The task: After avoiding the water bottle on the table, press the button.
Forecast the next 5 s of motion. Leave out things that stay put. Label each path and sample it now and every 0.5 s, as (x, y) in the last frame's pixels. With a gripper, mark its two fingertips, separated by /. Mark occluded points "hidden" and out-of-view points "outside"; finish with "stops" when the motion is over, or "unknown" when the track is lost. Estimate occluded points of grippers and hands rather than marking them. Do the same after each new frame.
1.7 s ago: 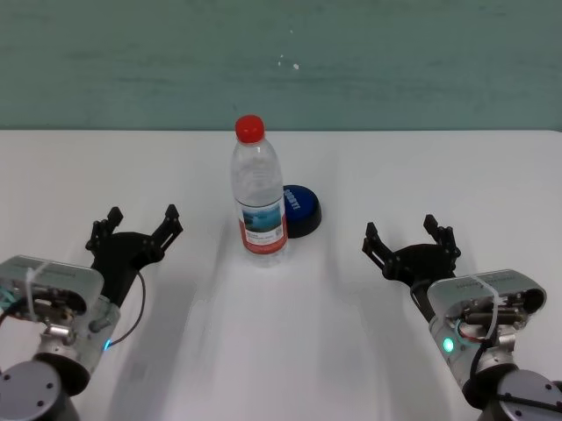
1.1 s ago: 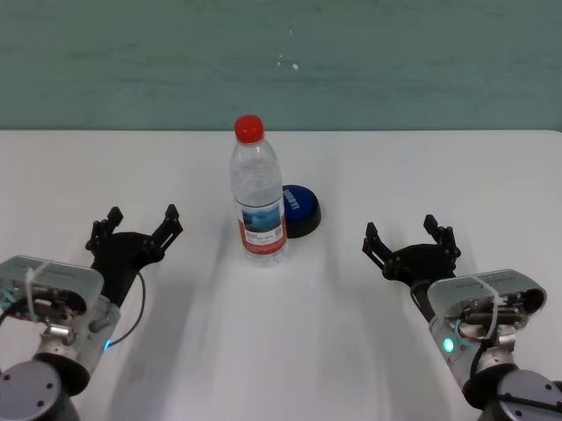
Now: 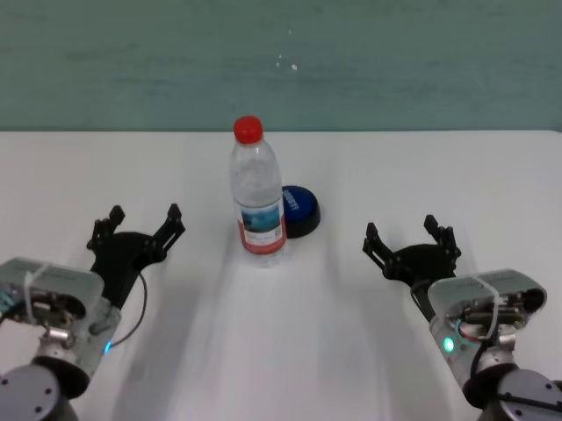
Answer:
robot's left gripper: (101, 195)/(160, 203) (99, 200)/(161, 213) (122, 219)/(182, 243) (155, 230)/(209, 261) (161, 215)/(214, 246) (173, 200)/(225, 230) (180, 199)/(232, 230) (171, 209)/(225, 242) (131, 220)/(186, 255) (81, 210)/(138, 244) (72, 201)/(129, 234)

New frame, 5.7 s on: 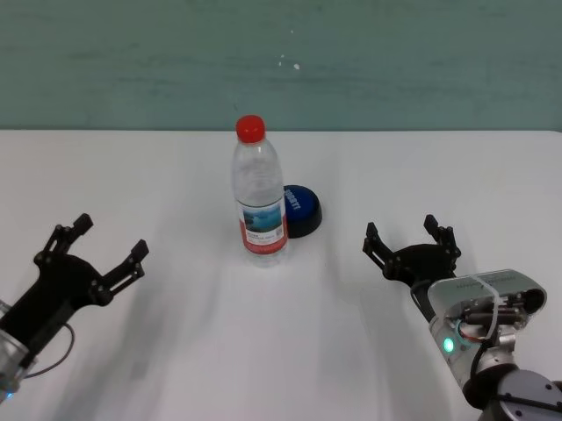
robot's left gripper: (71, 202)/(128, 234) (70, 212)/(127, 243) (53, 214)/(110, 244) (49, 195)/(104, 225) (64, 171)/(117, 201) (100, 156)/(149, 187) (134, 148)/(179, 179) (157, 140)/(200, 173) (170, 138)/(211, 171) (169, 139)/(210, 172) (139, 144)/(184, 175)

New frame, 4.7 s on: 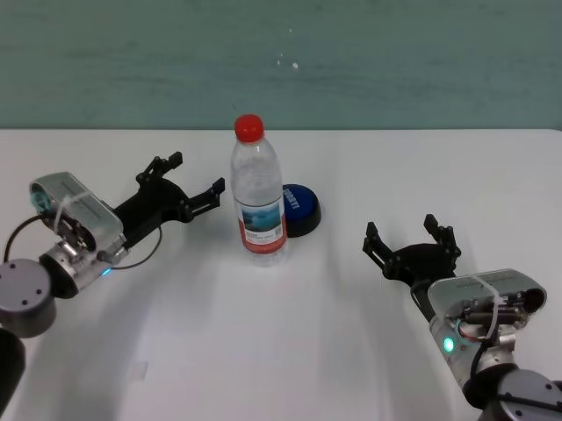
robot's left gripper: (161, 139)/(204, 171) (120, 151)/(167, 181) (93, 174)/(146, 207) (107, 195)/(163, 227) (144, 208)/(201, 236) (163, 229)/(221, 259) (149, 248)/(208, 276) (130, 247)/(190, 272) (123, 246)/(184, 269) stops

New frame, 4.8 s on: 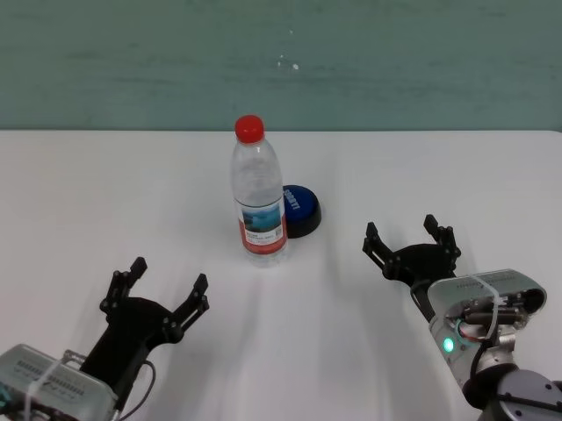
robot's right gripper: (366, 219)/(421, 211) (355, 219)/(408, 204) (338, 229)/(386, 205) (332, 252)/(377, 222) (343, 273)/(389, 240) (350, 284)/(395, 247) (356, 268)/(400, 235) (358, 263)/(402, 228) (365, 267)/(409, 227) (373, 262)/(417, 221) (393, 246)/(439, 209)

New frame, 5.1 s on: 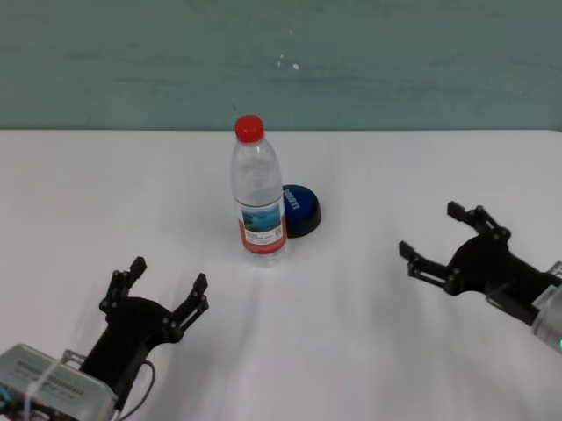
robot's right gripper: (397, 243)/(443, 206) (403, 236)/(450, 202) (401, 235)/(448, 201) (398, 218)/(444, 184) (391, 186)/(436, 154) (381, 164)/(425, 135) (371, 154)/(413, 129) (350, 163)/(391, 139) (339, 171)/(378, 147) (337, 180)/(375, 155) (331, 188)/(368, 164)

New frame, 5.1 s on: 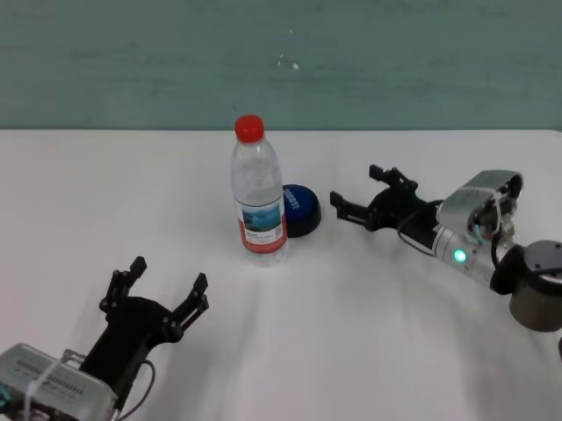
robot's right gripper: (330, 188)/(368, 163) (324, 181)/(361, 156) (316, 172)/(353, 147) (313, 165)/(350, 142) (309, 169)/(345, 146) (307, 175)/(343, 153) (304, 180)/(339, 158) (301, 187)/(335, 165) (300, 193)/(334, 170) (302, 181)/(337, 158) (307, 166)/(344, 143)

